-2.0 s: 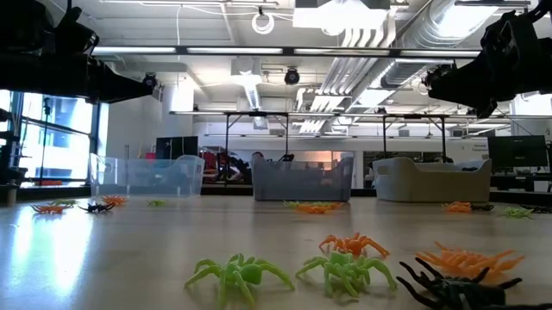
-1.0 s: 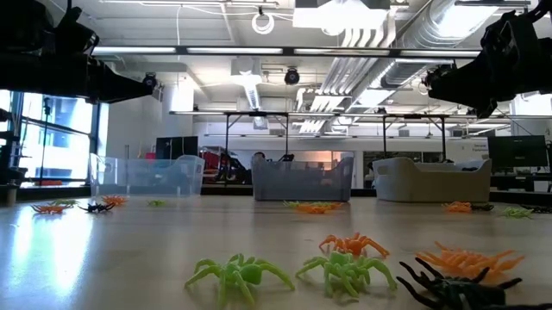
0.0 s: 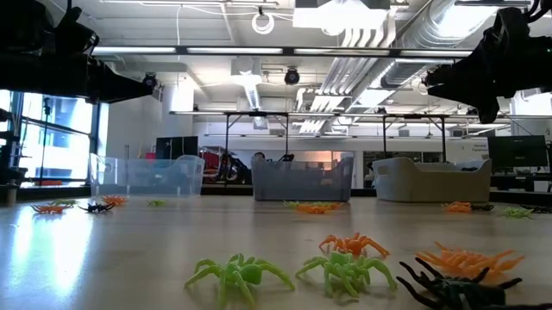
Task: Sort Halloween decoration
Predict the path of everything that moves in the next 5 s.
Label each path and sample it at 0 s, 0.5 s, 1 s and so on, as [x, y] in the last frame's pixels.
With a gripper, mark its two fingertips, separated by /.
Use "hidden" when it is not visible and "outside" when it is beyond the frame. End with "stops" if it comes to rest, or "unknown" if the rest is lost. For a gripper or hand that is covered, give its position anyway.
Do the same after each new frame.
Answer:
black toy spider: [540, 209] [540, 209] [540, 209] [540, 209] [540, 209] [540, 209] [540, 209] [540, 209] [534, 206] [514, 192] [461, 146]
robot's right gripper: [428, 80]/[428, 91] [441, 60]/[441, 71] [501, 106]/[504, 109] [527, 162]/[531, 163] [535, 184]/[539, 182] [543, 207]/[543, 203] [533, 215]/[533, 210] [533, 216]/[533, 215] [520, 207]/[520, 207] [505, 187]/[505, 187] [451, 139]/[451, 139]

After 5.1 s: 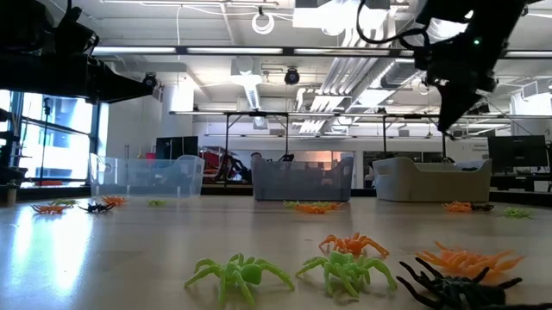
black toy spider: [447, 133] [435, 130] [433, 137] [430, 142] [430, 142] hidden hidden hidden hidden hidden hidden
robot's right gripper: [439, 129]/[439, 129] [429, 127]/[429, 127] [429, 139]/[429, 139] [424, 140]/[424, 140] [421, 141]/[421, 141] [404, 137]/[408, 138] [409, 139]/[416, 141] [438, 138]/[446, 139] [473, 171]/[483, 171] [475, 203]/[485, 204] [472, 212]/[481, 213]

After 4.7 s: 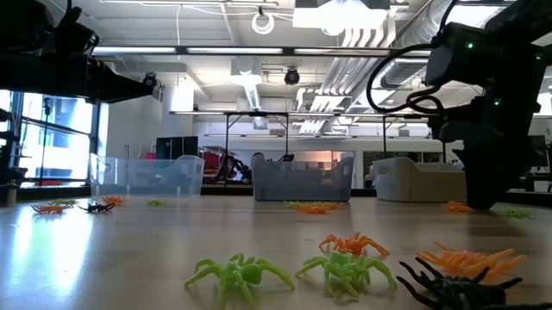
black toy spider: [480, 207] [477, 205] [475, 196] [469, 153] [456, 113] [445, 132] [434, 152] [428, 164] hidden hidden hidden
robot's right gripper: [473, 211]/[483, 212] [476, 212]/[481, 213] [480, 212]/[481, 213] [472, 149]/[473, 149] [454, 102]/[455, 102] [425, 115]/[426, 115] [427, 129]/[429, 129] [431, 177]/[432, 177] [426, 185]/[430, 185] [421, 183]/[430, 182] [430, 127]/[439, 129]

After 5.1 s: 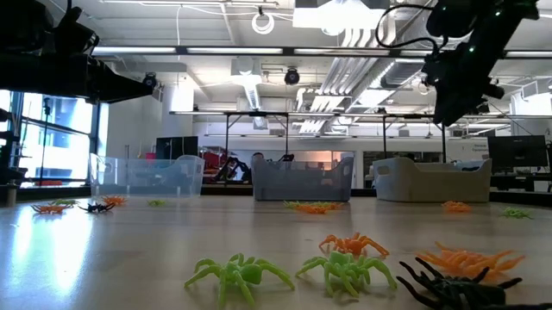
robot's right gripper: [436, 123]/[445, 125] [454, 95]/[463, 102] outside outside outside outside outside outside outside outside outside

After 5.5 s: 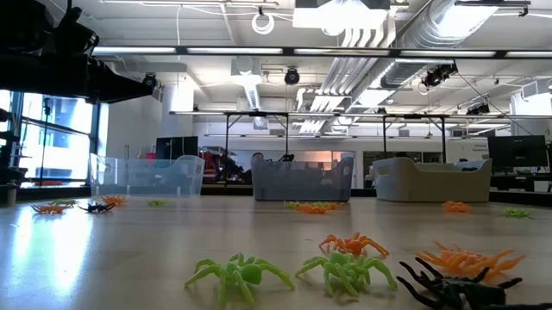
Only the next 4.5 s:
black toy spider: hidden hidden [452, 103] [432, 123] [415, 152] hidden hidden hidden hidden hidden
robot's right gripper: outside [529, 62]/[529, 62] [458, 95]/[459, 95] [425, 116]/[425, 116] [413, 153]/[413, 153] [410, 176]/[411, 176] [408, 176]/[412, 177] [410, 130]/[415, 132] [416, 106]/[419, 109] [416, 99]/[418, 103]

